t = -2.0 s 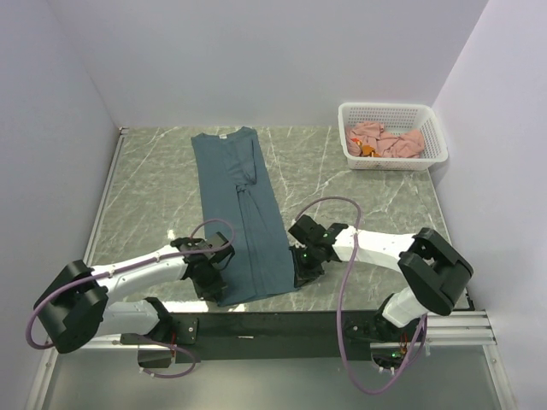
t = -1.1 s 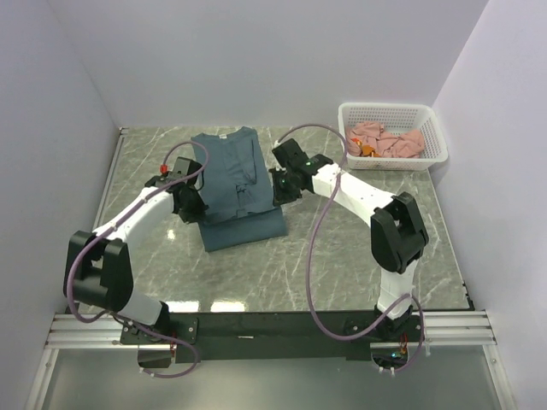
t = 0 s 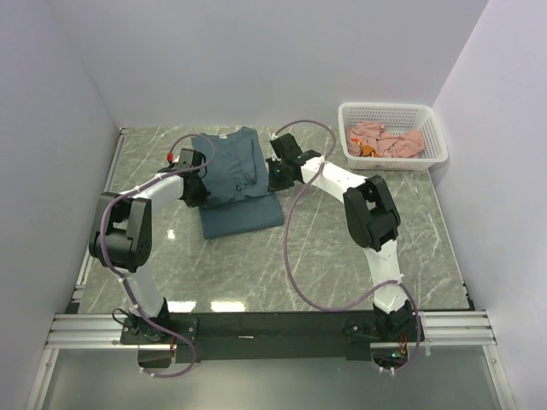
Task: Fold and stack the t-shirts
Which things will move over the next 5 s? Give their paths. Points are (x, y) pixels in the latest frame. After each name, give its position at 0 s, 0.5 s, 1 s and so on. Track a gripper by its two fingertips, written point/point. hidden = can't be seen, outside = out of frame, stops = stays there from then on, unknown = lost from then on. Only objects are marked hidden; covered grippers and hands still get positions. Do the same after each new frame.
blue t-shirt: (236, 183) (236, 183) (236, 183) (236, 183) (236, 183) (236, 183) (236, 185) (235, 187) (237, 190) (239, 195) (240, 196)
robot's left gripper: (203, 203)/(203, 203) (203, 196)/(203, 196) (202, 198)/(204, 197) (189, 200)/(208, 188) (218, 210)/(222, 207) (225, 224)/(227, 223) (226, 226)/(228, 225) (222, 221)/(225, 219) (213, 234)/(213, 234) (203, 252)/(205, 250) (199, 242)/(203, 239)
robot's right gripper: (270, 190)/(270, 190) (274, 192)/(274, 192) (274, 191)/(274, 191) (275, 187)/(281, 187) (255, 192)/(259, 192) (250, 201)/(252, 201) (246, 162)/(250, 163) (258, 202)/(261, 204) (270, 219)/(272, 222) (283, 227)/(285, 229) (242, 234)/(244, 236)

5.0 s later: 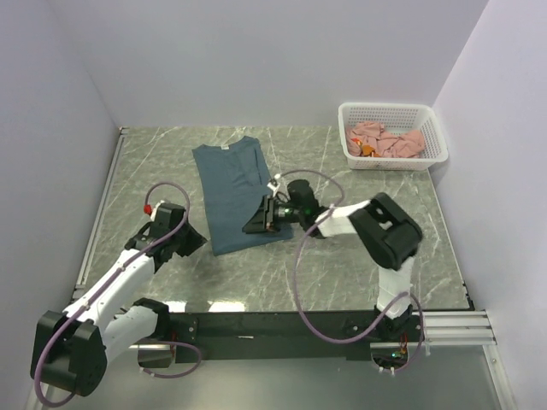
robot's left gripper: (201, 243)/(205, 240) (174, 220)/(183, 214) (160, 221)/(177, 211) (156, 224)/(181, 209) (179, 246)/(201, 231) (194, 256)/(217, 244) (194, 255)/(216, 243) (194, 257)/(217, 245) (201, 257)/(217, 248) (207, 255)/(216, 251) (216, 253)/(216, 253)
robot's right gripper: (243, 230)/(246, 231) (242, 239)/(245, 241) (213, 249)/(215, 251) (229, 239)/(232, 240) (282, 224)/(293, 225) (288, 232)/(298, 232) (287, 233)/(295, 232) (284, 236)/(285, 236) stops

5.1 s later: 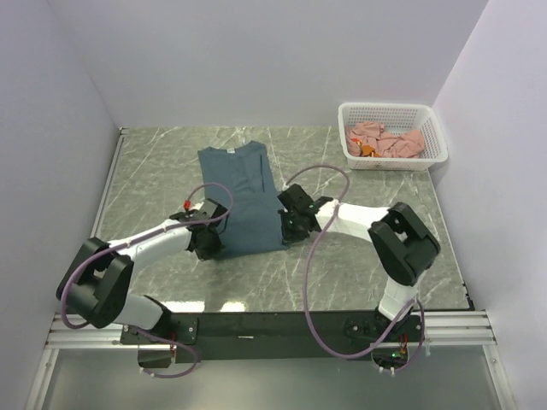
blue t-shirt: (243, 201) (262, 235) (268, 242) (266, 232) (263, 227) (263, 224) (263, 222) (263, 219) stops
robot's left gripper: (217, 257)/(217, 257) (231, 310)/(231, 310) (227, 262)/(227, 262) (223, 235)/(223, 235) (219, 215)/(219, 215) (223, 208)/(223, 208) (226, 204)/(226, 204) (213, 206)/(233, 197) (231, 207)/(243, 204) (239, 189)/(249, 185) (234, 186)/(250, 179)
robot's right gripper: (286, 244)/(286, 244) (325, 301)/(325, 301) (320, 249)/(320, 249) (310, 218)/(310, 218) (298, 201)/(298, 201) (294, 196)/(294, 196) (296, 201)/(296, 201) (298, 194)/(304, 195) (270, 196)/(275, 196) (279, 188)/(282, 190) (283, 178)/(286, 181)

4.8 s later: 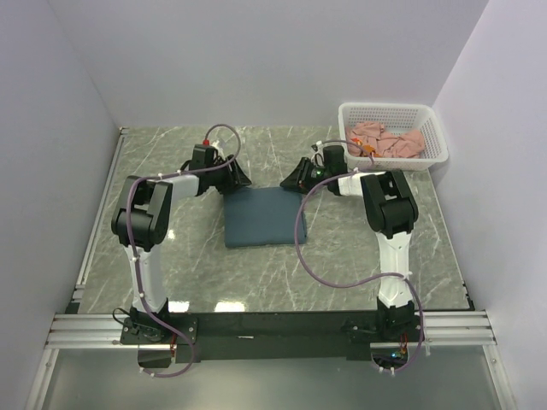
blue t-shirt: (264, 217) (263, 217) (263, 217) (263, 218) (263, 218) (263, 218) (270, 218) (349, 210) (397, 211) (407, 210) (409, 209)
robot's left gripper: (239, 188)/(250, 183) (224, 178)/(242, 172) (231, 245)/(240, 240) (203, 246)/(222, 235) (182, 232)/(209, 220) (173, 218)/(201, 208) stops
robot's right gripper: (281, 184)/(284, 187) (283, 190)/(285, 191) (292, 241)/(293, 243) (304, 226)/(309, 228) (300, 218)/(313, 219) (290, 220)/(301, 220) (301, 221)/(301, 221) (382, 213)/(382, 213) (432, 215)/(432, 215) (441, 211)/(446, 210) (446, 185)/(461, 190)

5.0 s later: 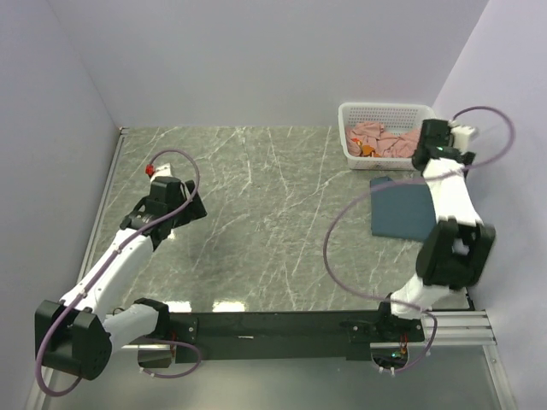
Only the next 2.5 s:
robot's left gripper: (174, 218)/(201, 208) (146, 210)/(175, 196) (127, 223)/(154, 206) (126, 228)/(152, 213) (133, 226)/(160, 212) (140, 224)/(167, 212)
robot's right gripper: (447, 181)/(464, 187) (442, 189)/(466, 207) (414, 221)/(440, 235) (408, 221)/(435, 233) (407, 220)/(434, 233) (401, 218)/(430, 230)

